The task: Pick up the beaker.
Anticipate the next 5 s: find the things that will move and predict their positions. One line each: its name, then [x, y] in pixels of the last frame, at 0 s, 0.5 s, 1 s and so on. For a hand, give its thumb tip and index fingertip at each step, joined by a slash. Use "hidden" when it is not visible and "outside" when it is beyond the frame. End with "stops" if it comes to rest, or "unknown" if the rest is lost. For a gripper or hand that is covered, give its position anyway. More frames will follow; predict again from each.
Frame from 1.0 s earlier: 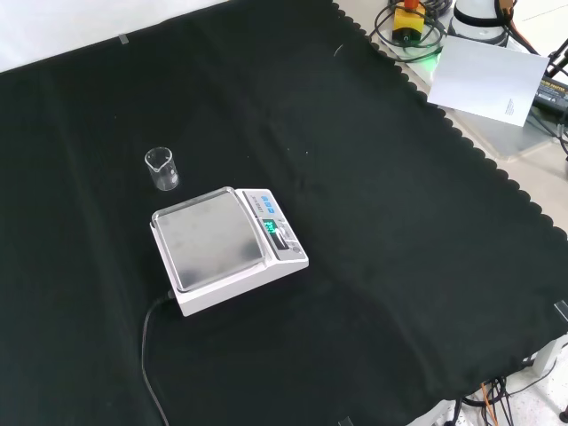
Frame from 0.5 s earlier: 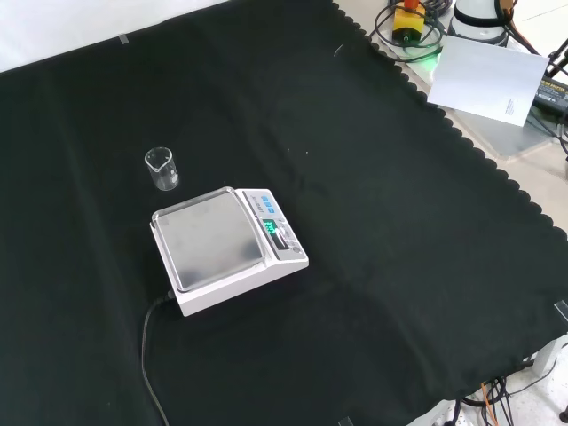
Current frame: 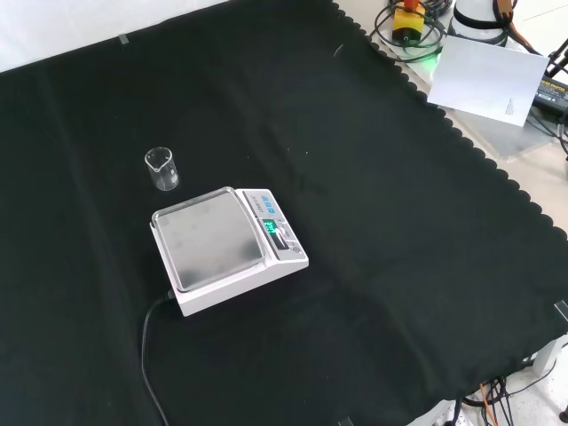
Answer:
white robot hand: outside [264, 24]/[213, 26] [243, 53]/[194, 57] [216, 90]/[169, 96] [195, 125]/[149, 135] [200, 136]/[152, 148] [198, 142]/[150, 155] [180, 141]/[130, 151] [155, 135]/[99, 143] [154, 135]/[97, 143] [187, 141]/[136, 154]

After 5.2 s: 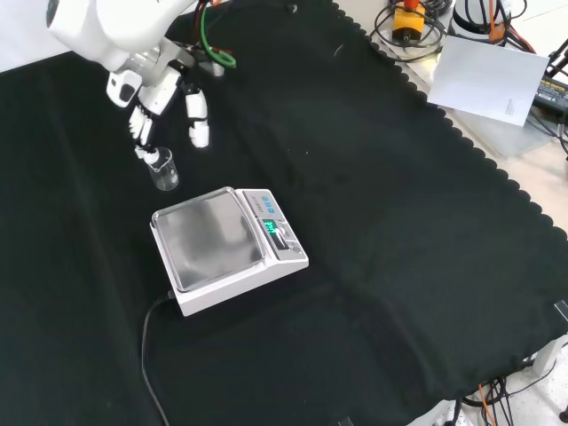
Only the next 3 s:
small glass beaker: [162, 169] [162, 169] [162, 169] [162, 169] [163, 168] [176, 164] [177, 153]
white robot hand: [201, 144]/[152, 159] [213, 131]/[152, 148] [203, 136]/[140, 151] [202, 146]/[142, 163] [201, 158]/[149, 177] [198, 162]/[166, 177] [191, 154]/[168, 163]

